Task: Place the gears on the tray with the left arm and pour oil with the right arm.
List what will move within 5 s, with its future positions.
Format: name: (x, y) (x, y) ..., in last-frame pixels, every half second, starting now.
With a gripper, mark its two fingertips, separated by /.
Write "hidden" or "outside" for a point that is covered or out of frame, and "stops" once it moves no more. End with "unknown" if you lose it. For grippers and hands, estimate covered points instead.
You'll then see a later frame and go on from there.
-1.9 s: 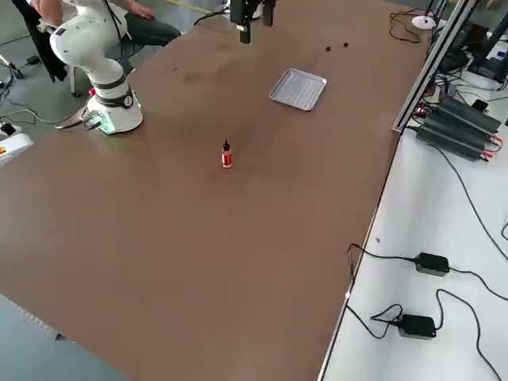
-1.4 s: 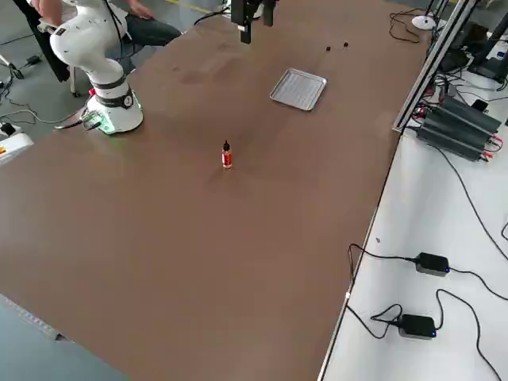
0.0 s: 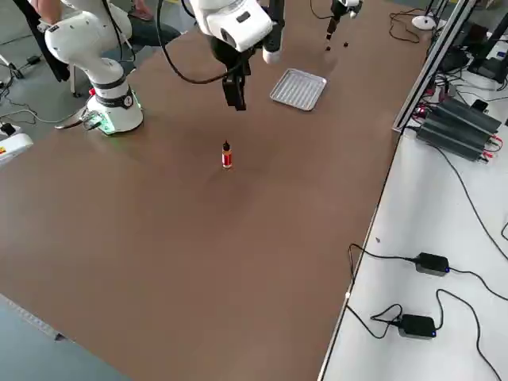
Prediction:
small black gear: (328, 48) (328, 48) (328, 48) (328, 49) (327, 49) (327, 51) (327, 51) (329, 50) (331, 49) (320, 60) (309, 71)
left gripper: (240, 110)/(233, 104) (240, 127)/(226, 117) (239, 144)/(220, 131) (237, 159)/(213, 142) (231, 164)/(207, 147) (234, 160)/(210, 147) (234, 160)/(211, 147) (235, 160)/(213, 147) (238, 156)/(216, 144) (237, 154)/(221, 145) (236, 153)/(223, 146)
right gripper: (328, 40)/(330, 36) (327, 44)/(330, 39) (327, 48)/(329, 43) (326, 51)/(329, 46) (326, 52)/(329, 47) (327, 53)/(328, 49) (327, 53)/(328, 49) (329, 52)/(330, 49) (331, 51)/(332, 48) (319, 62)/(320, 59) (308, 72)/(310, 69)

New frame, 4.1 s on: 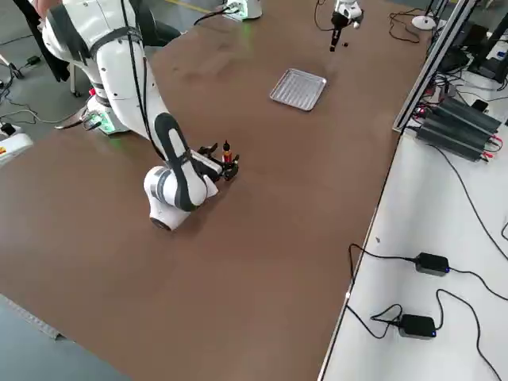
small oil bottle with red label: (227, 156) (227, 156) (227, 156) (227, 156) (229, 154) (232, 150) (236, 147) (242, 137) (253, 120) (263, 103) (269, 90)
small black gear: (332, 49) (317, 63) (307, 72) (300, 80) (295, 85) stops
left gripper: (239, 156)/(217, 144) (237, 154)/(222, 145) (236, 153)/(224, 146) (235, 153)/(224, 146) (236, 152)/(226, 146) (240, 148)/(229, 143) (244, 145)/(233, 140) (250, 137)/(239, 132) (260, 121)/(250, 115) (269, 106)/(259, 99) (274, 94)/(265, 87)
right gripper: (332, 51)/(333, 48) (316, 65)/(317, 62) (307, 74)/(309, 70) (300, 82)/(301, 78) (300, 84)/(302, 80) (313, 77)/(315, 73) (326, 71)/(327, 67) (337, 62)/(339, 58) (348, 52)/(350, 48) (354, 44)/(357, 40) (347, 48)/(349, 44)

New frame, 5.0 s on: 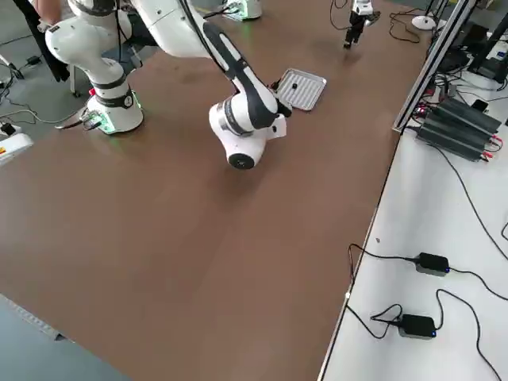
small oil bottle with red label: (269, 90) (279, 77) (286, 67) (292, 61) (297, 55) stops
small black gear: (345, 46) (345, 48) (344, 48) (344, 48) (344, 48) (345, 46) (345, 45) (340, 45) (330, 50) (311, 65) hidden
left gripper: (274, 94)/(265, 87) (282, 81)/(275, 73) (288, 71)/(283, 62) (293, 65)/(289, 56) (298, 60)/(295, 50) (298, 58)/(296, 48) (299, 57)/(296, 48) (300, 59)/(297, 49) (299, 60)/(296, 50) (297, 60)/(294, 50) (296, 59)/(292, 49)
right gripper: (347, 48)/(349, 44) (345, 50)/(347, 46) (344, 51)/(346, 47) (344, 50)/(346, 46) (344, 49)/(345, 46) (345, 48)/(346, 45) (344, 47)/(346, 44) (340, 47)/(341, 44) (330, 53)/(331, 49) (311, 68)/(312, 64) (301, 78)/(302, 74)

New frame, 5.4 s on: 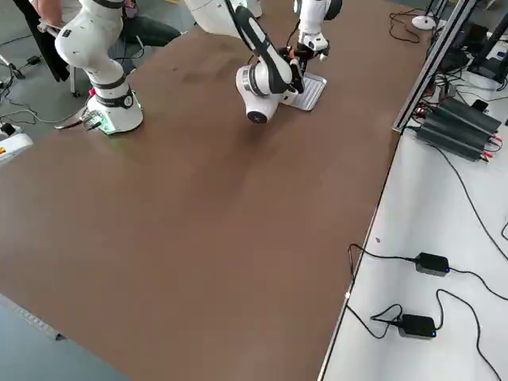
left gripper: (295, 58)/(291, 48) (295, 57)/(291, 46) (294, 55)/(292, 44) (294, 54)/(293, 42) (292, 56)/(296, 44) (289, 57)/(295, 48) (287, 58)/(294, 52) (284, 59)/(294, 56) (284, 59)/(294, 57) (284, 59)/(294, 58) (284, 63)/(295, 62)
right gripper: (298, 84)/(299, 80) (316, 70)/(318, 66) (335, 56)/(337, 52) (354, 40)/(355, 36) (368, 19)/(371, 15) outside outside outside outside outside outside

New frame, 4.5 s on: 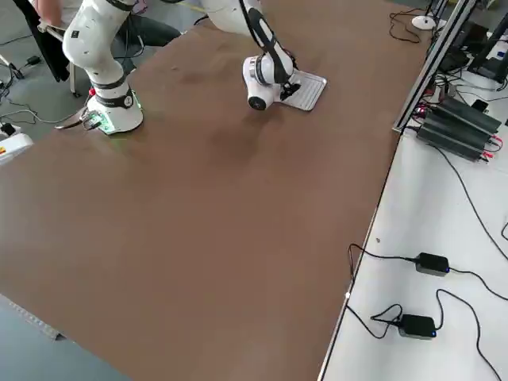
small oil bottle with red label: hidden hidden hidden hidden hidden hidden (240, 143) (239, 151) (238, 164) (235, 168) (232, 172)
left gripper: (284, 59)/(294, 58) (284, 63)/(295, 62) (284, 67)/(295, 65) (278, 89)/(285, 83) (271, 110)/(274, 100) (260, 126)/(259, 116) (248, 141)/(242, 131) (244, 154)/(235, 146) (245, 163)/(234, 158) (244, 167)/(231, 160) (242, 171)/(228, 162)

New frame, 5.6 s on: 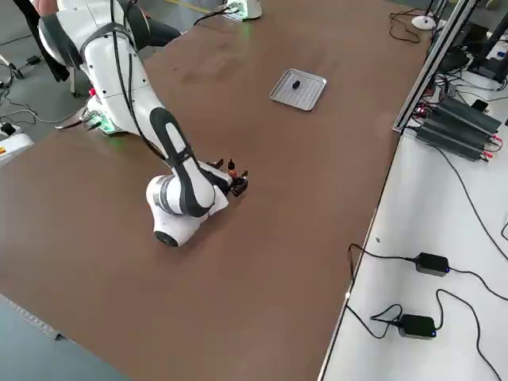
left gripper: (247, 171)/(222, 160) (246, 164)/(221, 152) (253, 159)/(227, 145) (260, 145)/(235, 130) (268, 120)/(248, 105) (273, 97)/(261, 83) (271, 85)/(273, 77) (262, 79)/(273, 68) (247, 77)/(264, 58) (239, 77)/(259, 55) (236, 79)/(256, 58)

